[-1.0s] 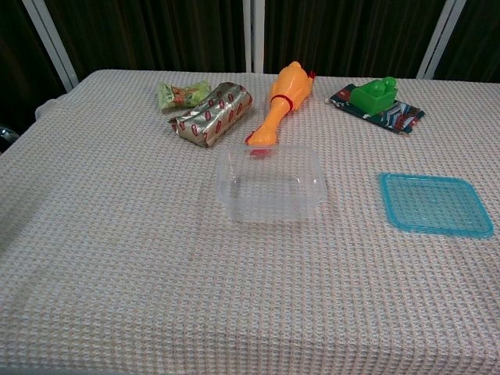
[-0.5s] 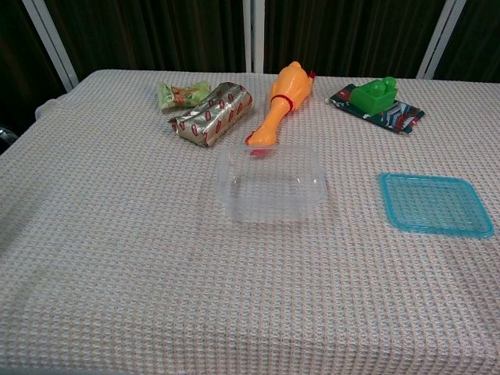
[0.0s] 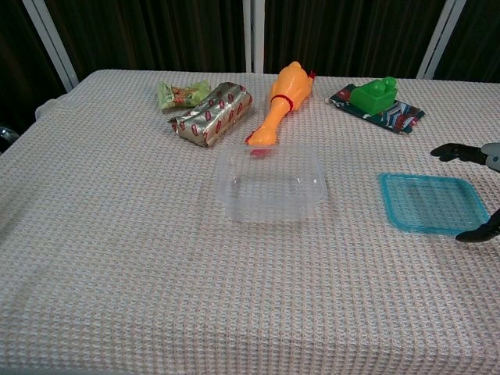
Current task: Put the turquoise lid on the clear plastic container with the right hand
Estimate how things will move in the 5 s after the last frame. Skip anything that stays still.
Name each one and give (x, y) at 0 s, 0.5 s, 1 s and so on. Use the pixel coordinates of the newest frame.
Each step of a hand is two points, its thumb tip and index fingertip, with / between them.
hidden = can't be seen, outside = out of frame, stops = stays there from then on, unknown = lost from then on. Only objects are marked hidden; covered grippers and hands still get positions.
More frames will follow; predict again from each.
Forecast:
turquoise lid: (434, 204) (434, 204) (432, 202) (424, 149) (319, 155) (276, 164) (270, 172) (268, 172) (271, 173) (271, 176) (277, 172)
right robot hand: (456, 238)/(441, 160) (438, 237)/(425, 172) (435, 234)/(423, 173) (433, 185)/(409, 117) (325, 189)/(311, 124) (277, 198)/(272, 135) (269, 205)/(269, 143) (264, 204)/(266, 143) (266, 205)/(273, 144) (266, 209)/(272, 146) (275, 211)/(277, 146)

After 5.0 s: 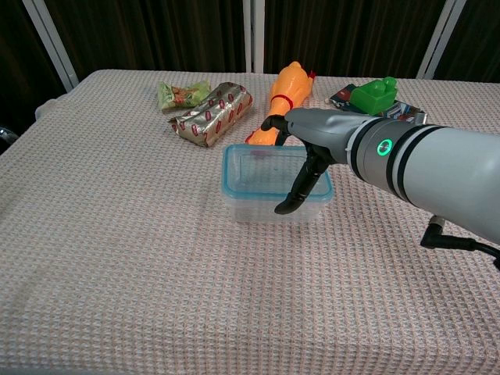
right robot hand: (275, 211)/(277, 146) (280, 210)/(277, 142) (279, 207)/(268, 141) (268, 235)/(246, 170) (275, 262)/(248, 193) (278, 271)/(249, 200) (272, 229)/(252, 165) (255, 214)/(241, 158) (255, 219)/(241, 162) (301, 191)/(288, 128) (368, 151)/(353, 77)

